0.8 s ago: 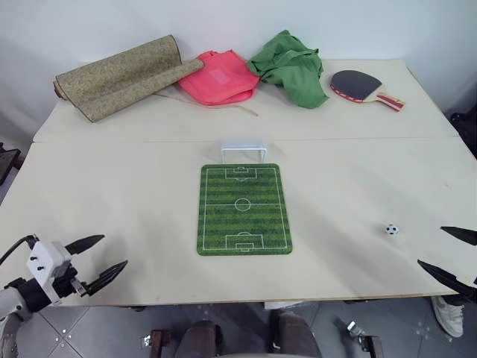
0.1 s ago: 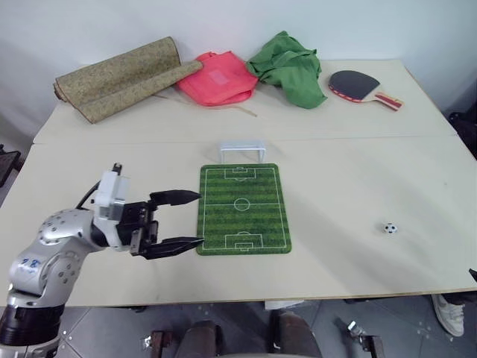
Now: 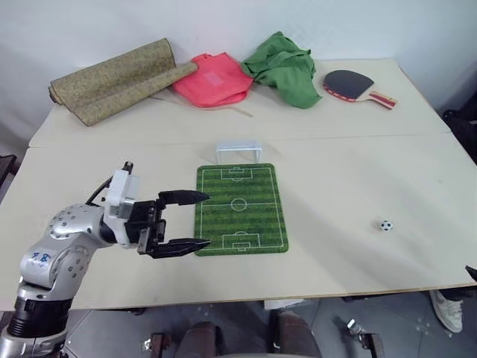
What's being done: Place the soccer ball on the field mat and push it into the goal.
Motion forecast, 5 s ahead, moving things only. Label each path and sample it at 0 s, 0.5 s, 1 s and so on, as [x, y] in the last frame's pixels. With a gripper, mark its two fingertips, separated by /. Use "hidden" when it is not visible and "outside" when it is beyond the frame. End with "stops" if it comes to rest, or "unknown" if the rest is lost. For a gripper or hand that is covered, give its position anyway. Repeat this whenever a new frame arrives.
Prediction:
small black and white soccer ball: [386, 225] [396, 231] hidden hidden [245, 239] [238, 242] [240, 240] stops
left gripper: [210, 197]/[212, 242] [212, 200]/[214, 242] [210, 194]/[212, 237] [206, 189]/[209, 233] [192, 212]/[196, 251] [185, 221]/[190, 258] [184, 222]/[190, 259] [183, 221]/[189, 259] [181, 221]/[187, 259] [179, 222]/[184, 260] [177, 223]/[182, 261]
right gripper: [476, 236]/[465, 266] [410, 207]/[388, 232] [393, 210]/[380, 226] [368, 198]/[363, 208] [257, 226]/[256, 239] [229, 237]/[230, 249] [230, 233]/[232, 245] [232, 227]/[233, 249] [244, 241]/[245, 262] [265, 269]/[266, 279] [248, 272]/[249, 274]

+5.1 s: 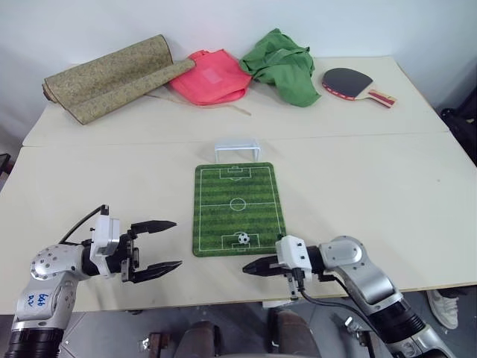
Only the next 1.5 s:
small black and white soccer ball: [243, 238] [236, 210] [228, 178] [222, 152]
left gripper: [177, 224]/[183, 262] [177, 219]/[188, 254] [160, 207]/[177, 236] [145, 198]/[168, 222]
right gripper: [242, 268]/[242, 271] [233, 213]/[234, 216] [303, 202]/[297, 214] [359, 194]/[347, 213]

